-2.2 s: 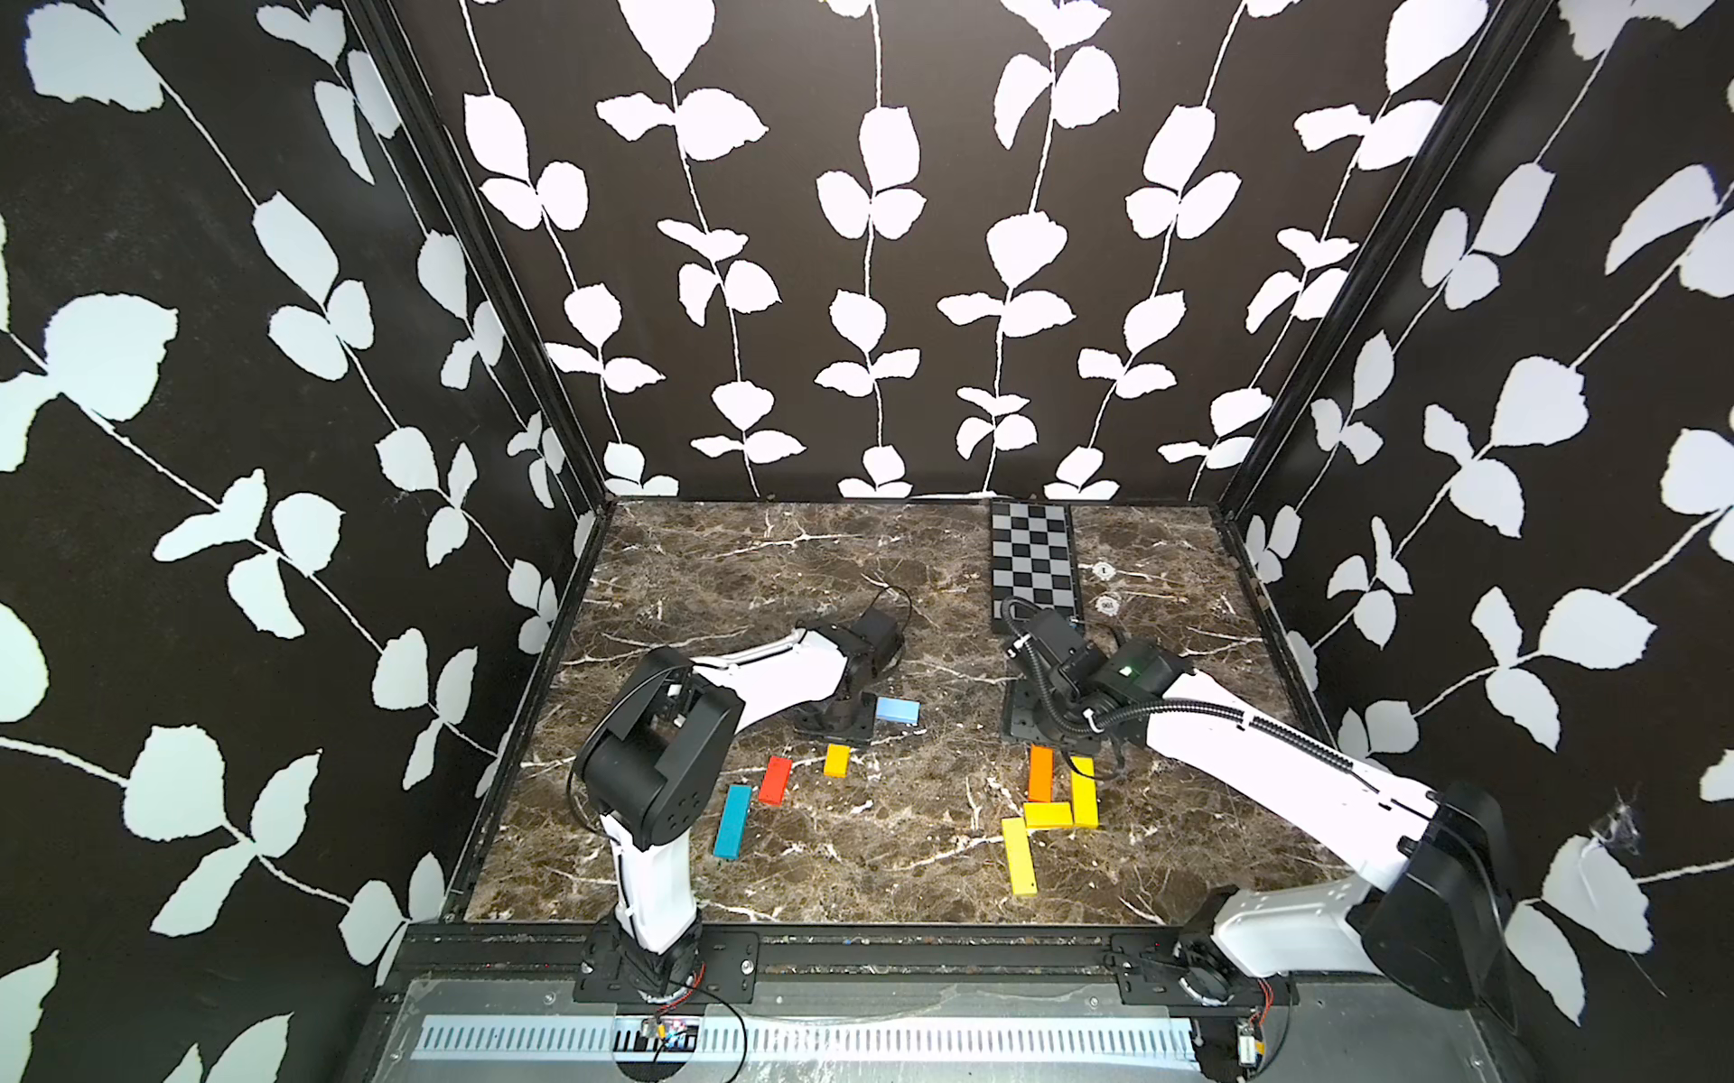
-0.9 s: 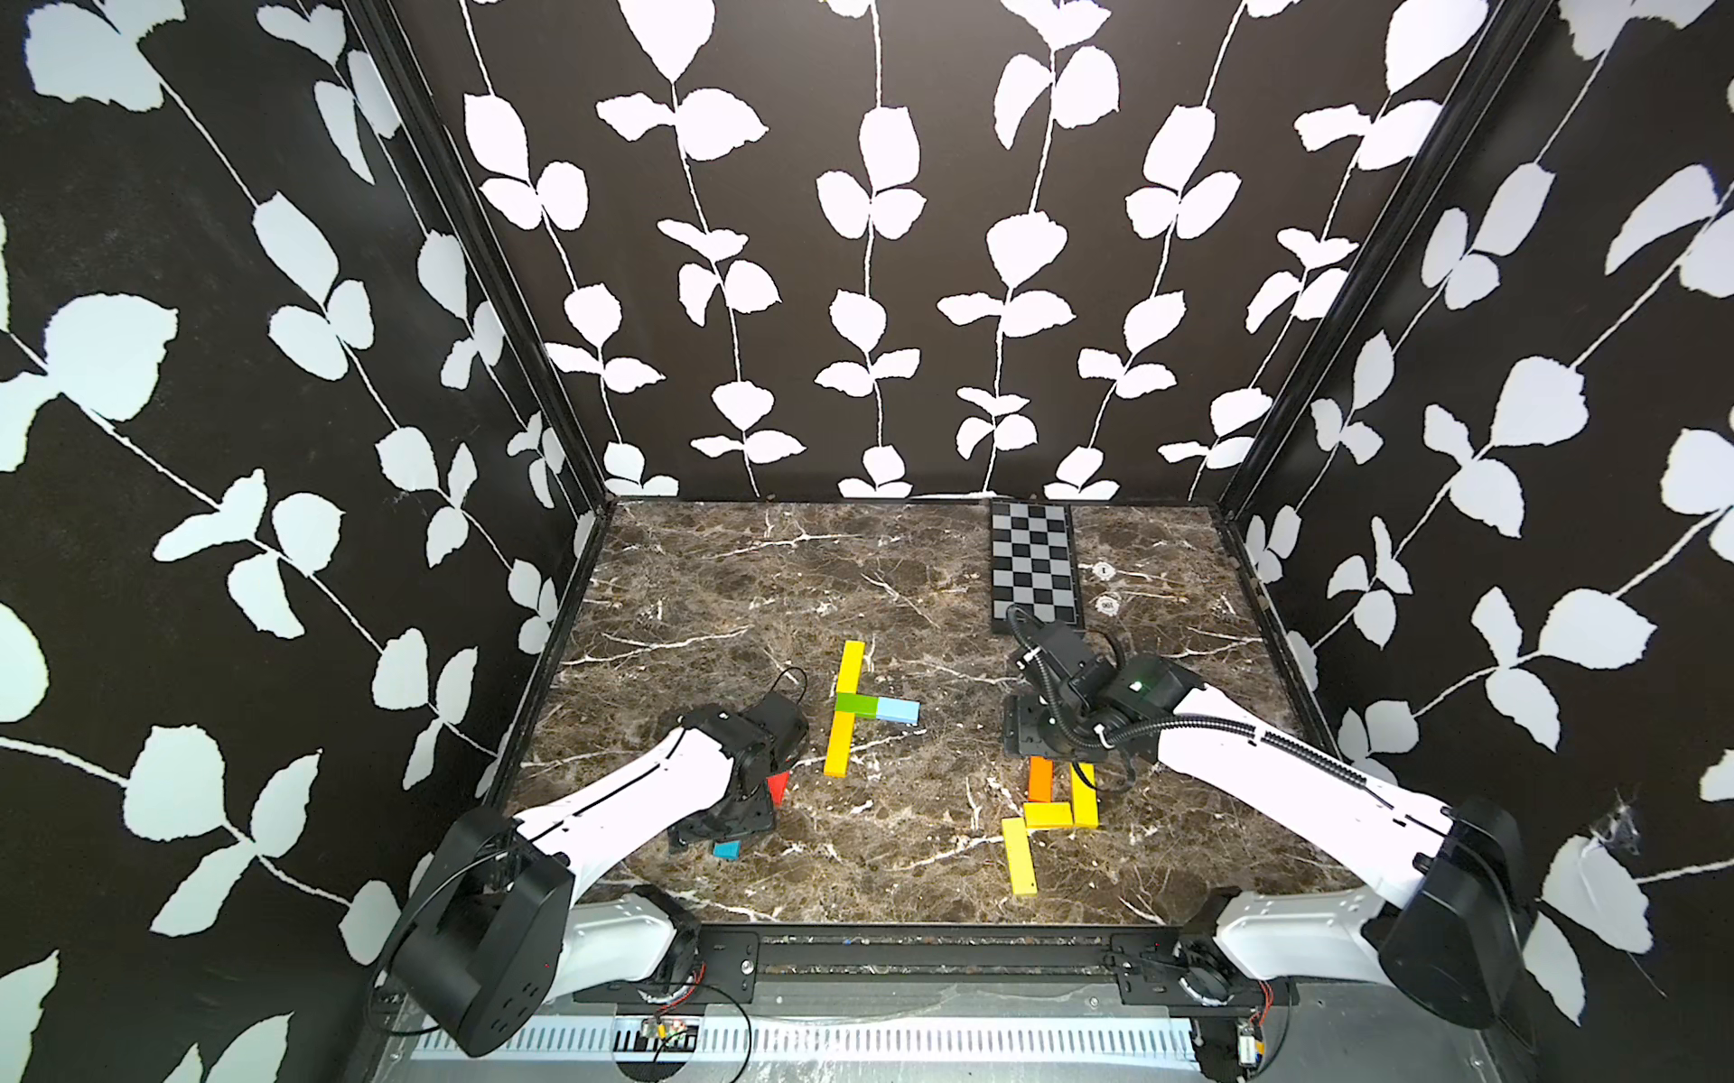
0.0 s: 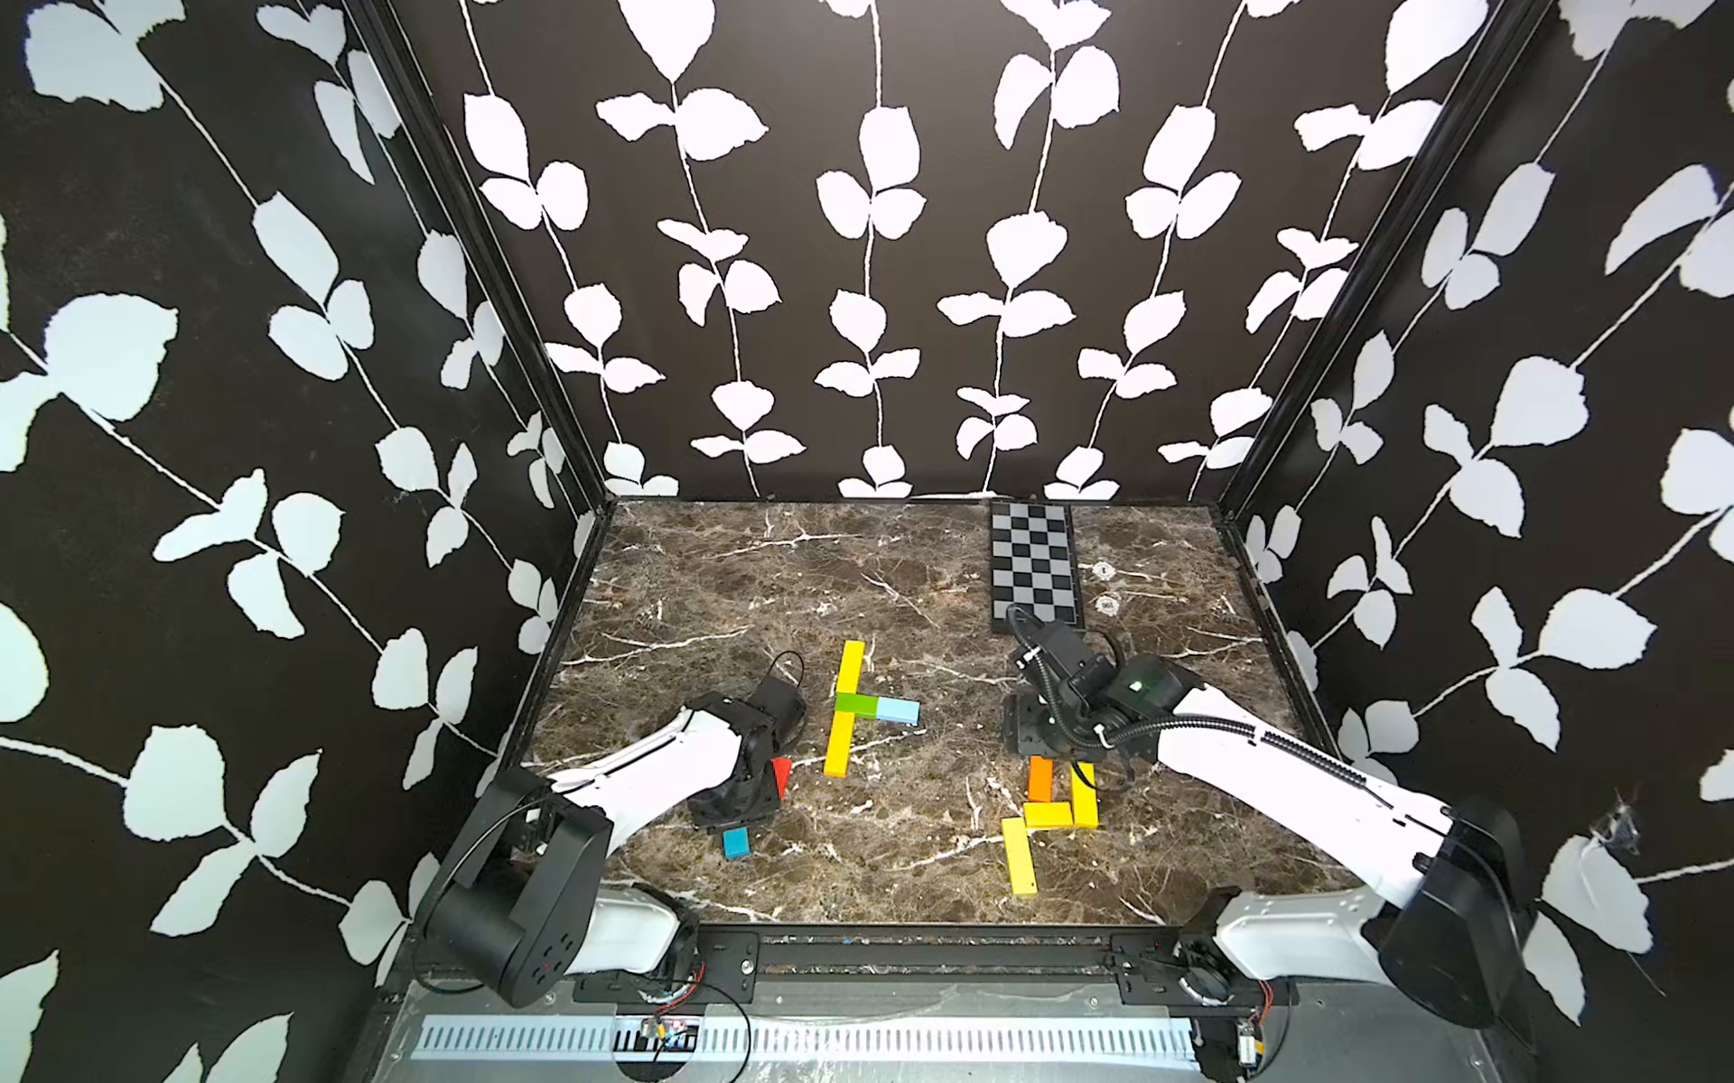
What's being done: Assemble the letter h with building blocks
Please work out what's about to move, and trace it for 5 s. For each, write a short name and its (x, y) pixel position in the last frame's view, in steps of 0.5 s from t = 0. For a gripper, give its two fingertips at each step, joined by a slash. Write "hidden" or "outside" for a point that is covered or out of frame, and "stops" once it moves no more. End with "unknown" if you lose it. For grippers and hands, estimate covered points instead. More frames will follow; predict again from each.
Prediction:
long blue block: (737, 820) (807, 745) (886, 774) (895, 768) stops
left gripper: (718, 818)/(753, 818) (788, 747)/(824, 750) (870, 772)/(905, 777) (879, 763)/(914, 768) (883, 759)/(917, 765) (886, 758)/(918, 763) (886, 755)/(918, 760) (884, 753)/(918, 759) (877, 743)/(923, 750) (793, 720)/(842, 723) (741, 717)/(787, 717)
right gripper: (1013, 745)/(1062, 750) (1040, 734)/(1087, 742) (1051, 736)/(1097, 747) (1053, 739)/(1100, 750) (1055, 739)/(1101, 750) (1057, 739)/(1103, 750) (1057, 739)/(1103, 750) (1057, 739)/(1103, 750) (1037, 744)/(1083, 753) (940, 746)/(987, 752) (879, 750)/(928, 754)

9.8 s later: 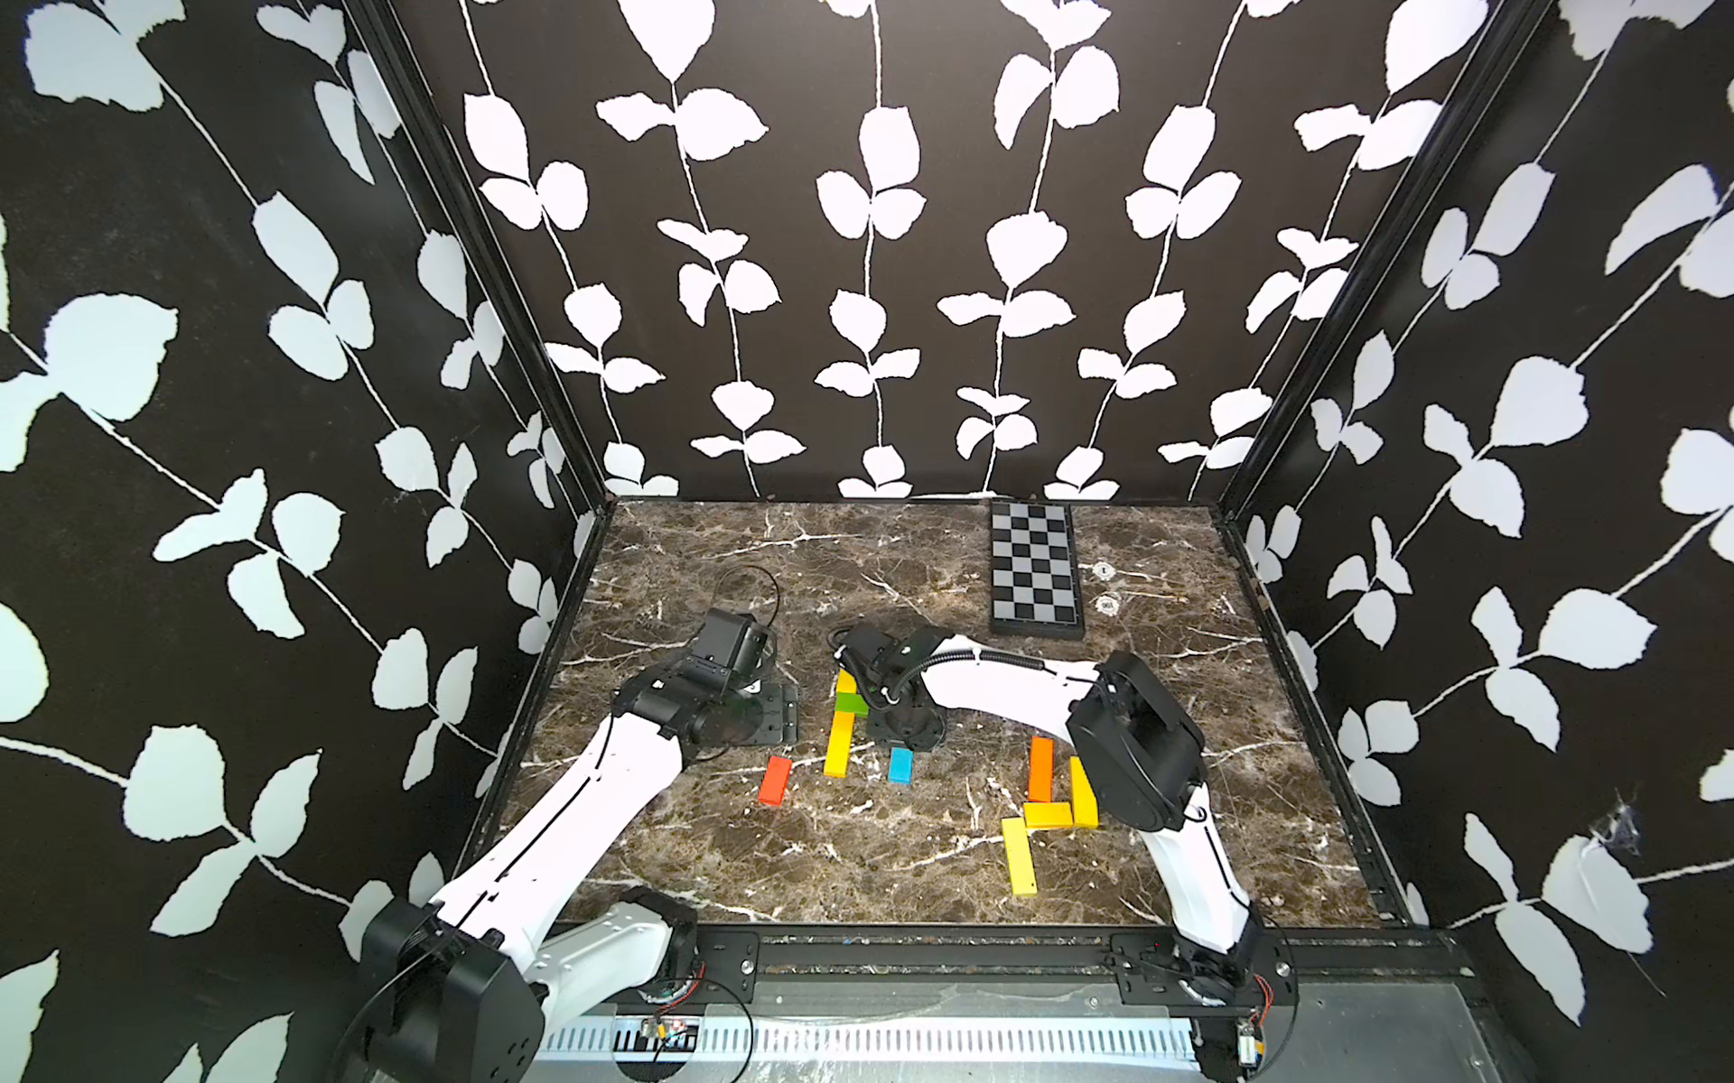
orange block: (1040, 769) (1040, 769) (1040, 769) (1040, 769) (1040, 769) (1040, 769) (1040, 769) (1037, 769) (1007, 732) (969, 680) (963, 679)
left gripper: (745, 736)/(791, 736) (745, 739)/(791, 739) (745, 739)/(791, 739) (745, 743)/(791, 743) (745, 744)/(791, 744) (732, 724)/(779, 723) (729, 702)/(777, 701) (742, 705)/(788, 705) (737, 718)/(783, 718) (731, 733)/(777, 733) (742, 736)/(788, 736)
right gripper: (881, 739)/(924, 742) (881, 736)/(924, 739) (881, 736)/(924, 739) (883, 739)/(927, 742) (883, 739)/(927, 742) (934, 729)/(984, 736) (1017, 744)/(1065, 751) (1020, 755)/(1062, 759) (991, 723)/(1025, 724) (953, 671)/(985, 671) (946, 671)/(980, 671)

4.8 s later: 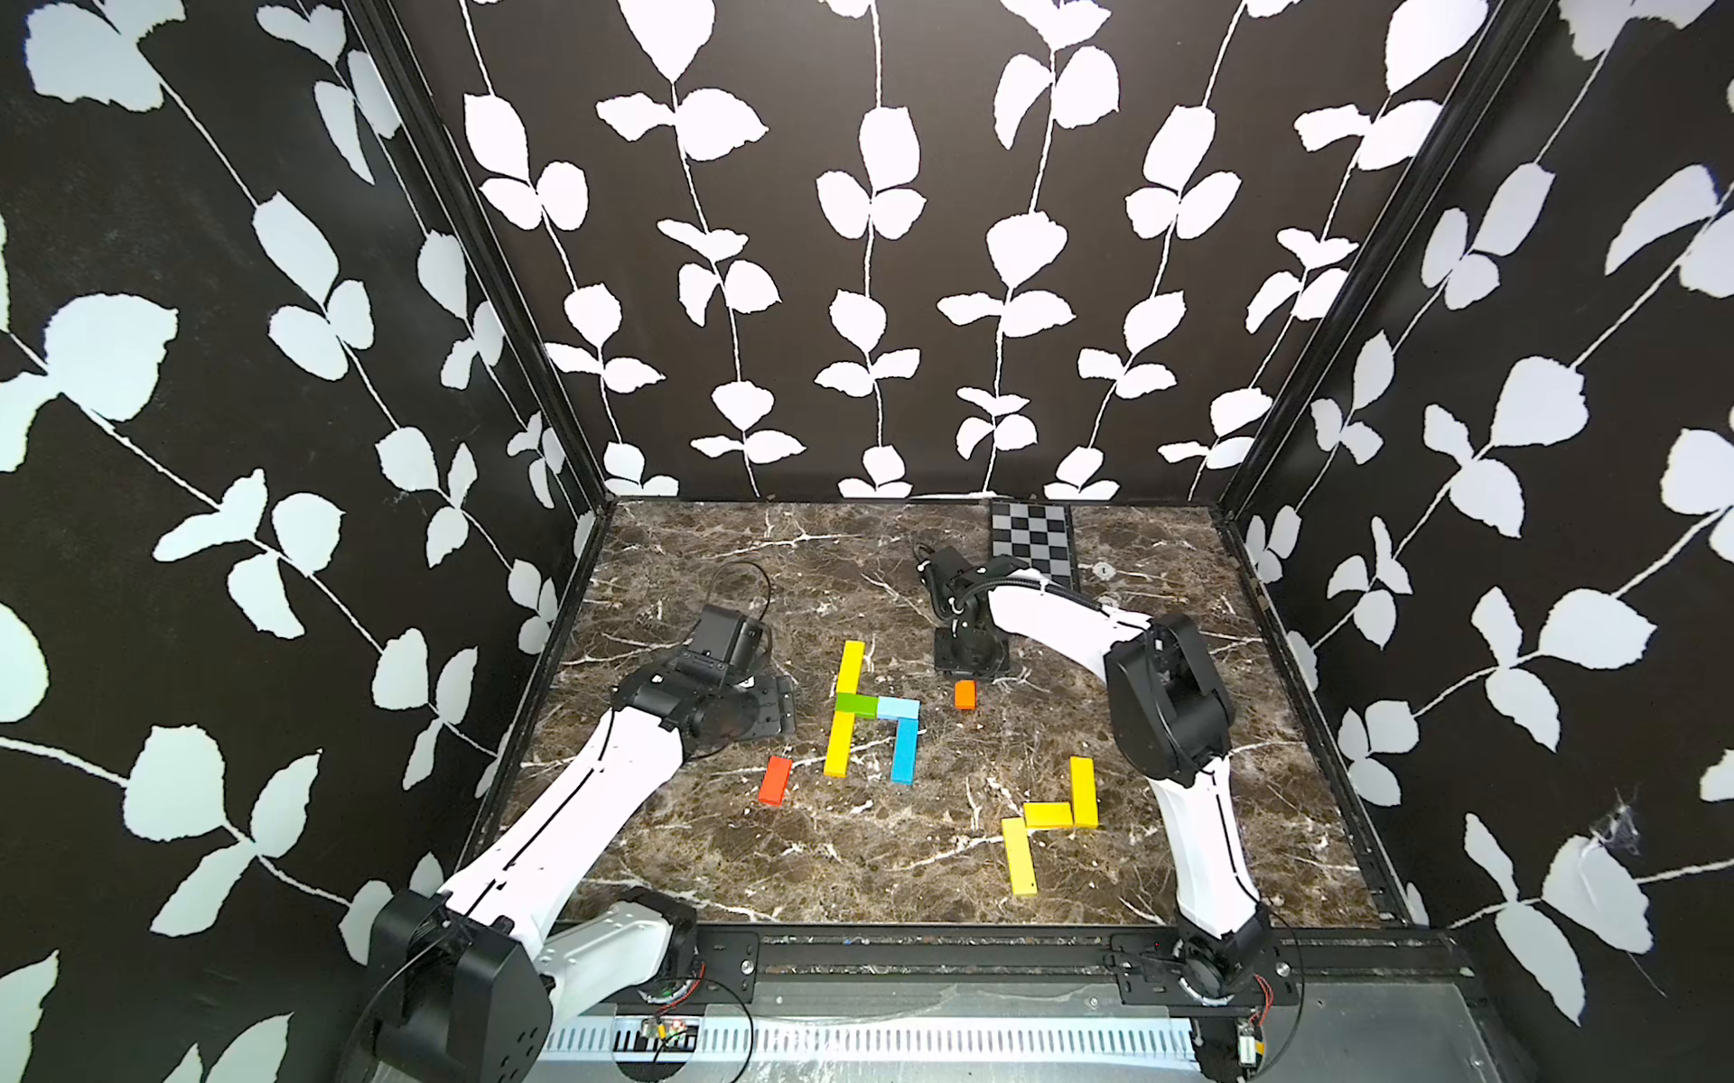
red block: (775, 780) (775, 780) (775, 780) (775, 780) (778, 774) (897, 704) (975, 777) hidden hidden hidden (972, 758)
left gripper: (742, 731)/(788, 731) (742, 747)/(788, 747) (739, 768)/(794, 768) (745, 778)/(795, 780) (762, 772)/(797, 772) (881, 701)/(916, 709) (954, 763)/(989, 781) (834, 715)/(865, 719) (790, 706)/(822, 706) stops
right gripper: (948, 671)/(981, 671) (940, 669)/(978, 669) (947, 667)/(994, 672) (967, 676)/(1017, 682) (1000, 686)/(1049, 695) (1084, 707)/(1125, 725) (1088, 747)/(1128, 761) (995, 790)/(1024, 763) (963, 791)/(987, 754) (962, 778)/(985, 747) (962, 767)/(980, 739)

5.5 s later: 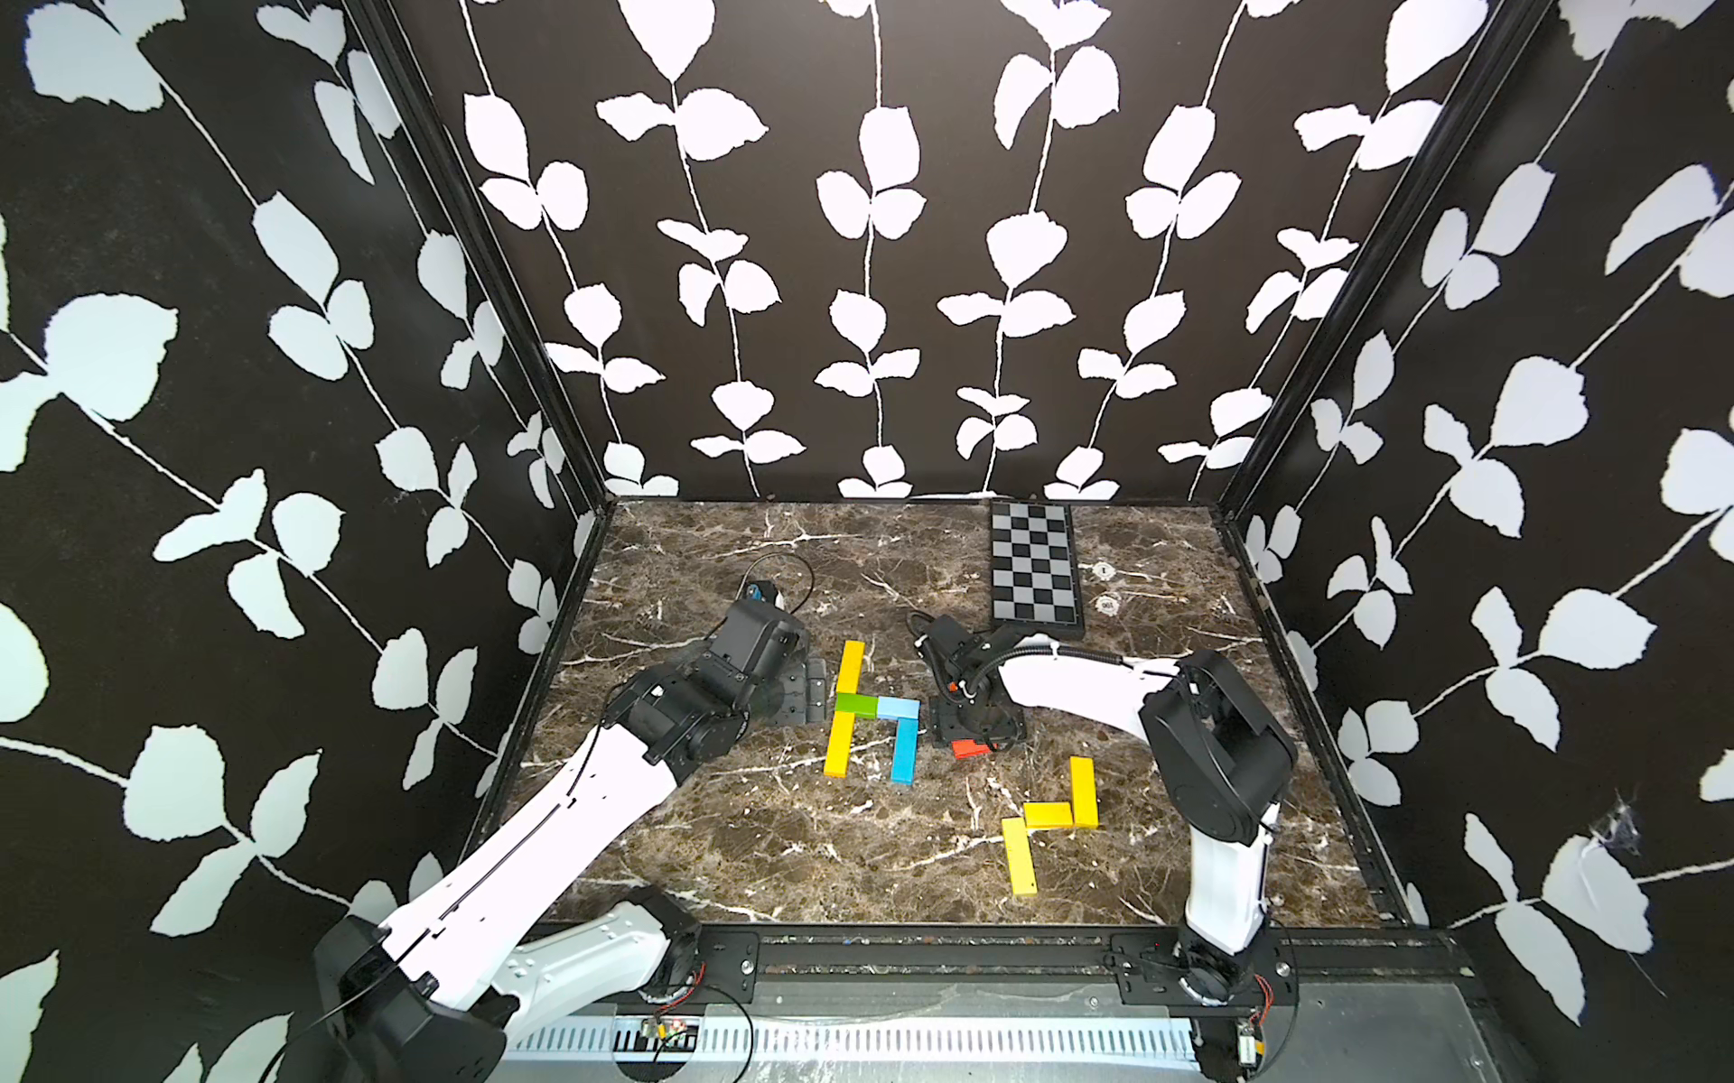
short yellow block: (1049, 815) (1049, 815) (1049, 815) (1049, 815) (1049, 815) (1049, 815) (1049, 815) (1049, 817) (1056, 820) (1030, 757) (1024, 722)
right gripper: (962, 755)/(973, 726) (965, 756)/(972, 728) (965, 738)/(970, 708) (968, 731)/(970, 701) (970, 728)/(973, 699) (985, 744)/(990, 709) (1002, 773)/(1008, 732) (1037, 805)/(1050, 774) (1052, 824)/(1062, 794) (1030, 766)/(1036, 738) (1022, 730)/(1027, 703)

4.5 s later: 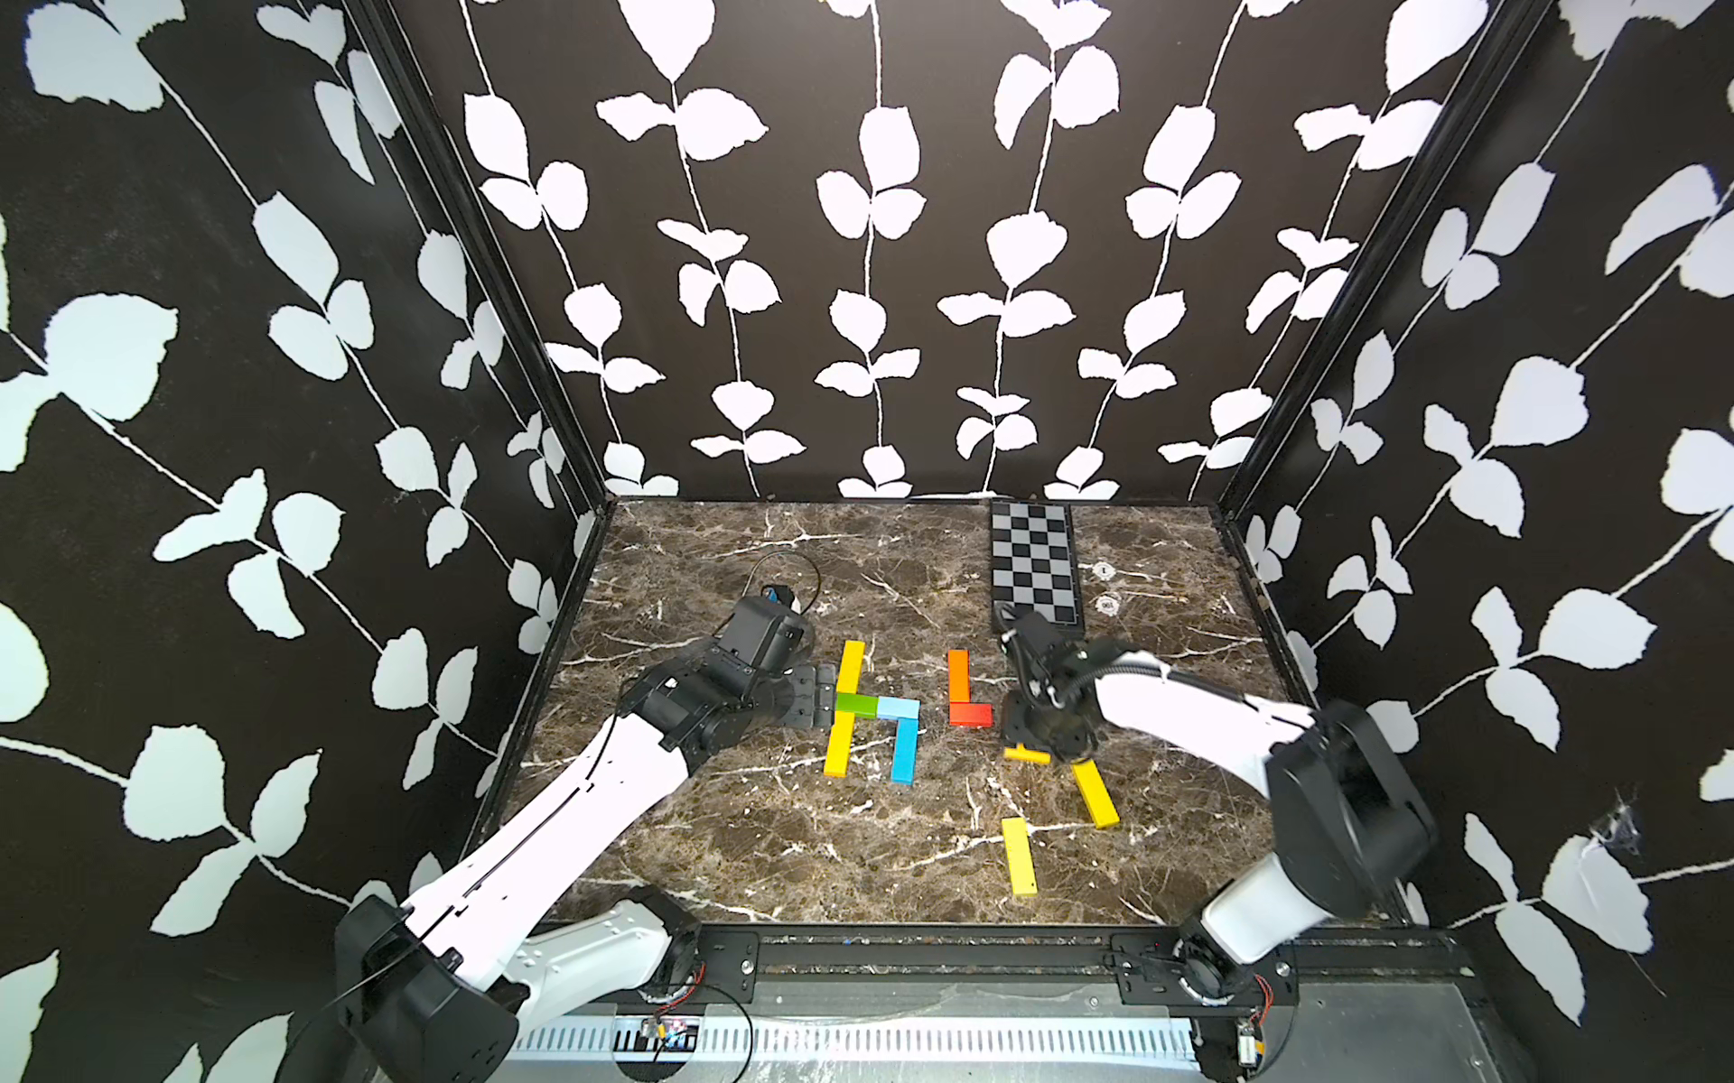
short yellow block: (1027, 750) (1024, 720) (1021, 720) (1021, 720) (1016, 718) (1013, 717) (1013, 717) (1013, 717) (1013, 717) (1013, 717) hidden
long pale yellow block: (1019, 856) (1019, 856) (1019, 856) (1019, 856) (1019, 856) (1019, 856) (1019, 856) (1019, 856) (1018, 855) (1010, 849) (974, 802)
right gripper: (1027, 758)/(1032, 731) (1021, 728)/(1027, 701) (1008, 690)/(1059, 709) (1001, 693)/(1055, 717) (998, 691)/(1050, 717) (997, 690)/(1049, 717) (997, 691)/(1049, 718) (1002, 704)/(1049, 730) (997, 855)/(1050, 858) (991, 849)/(1034, 852) (955, 794)/(994, 796)

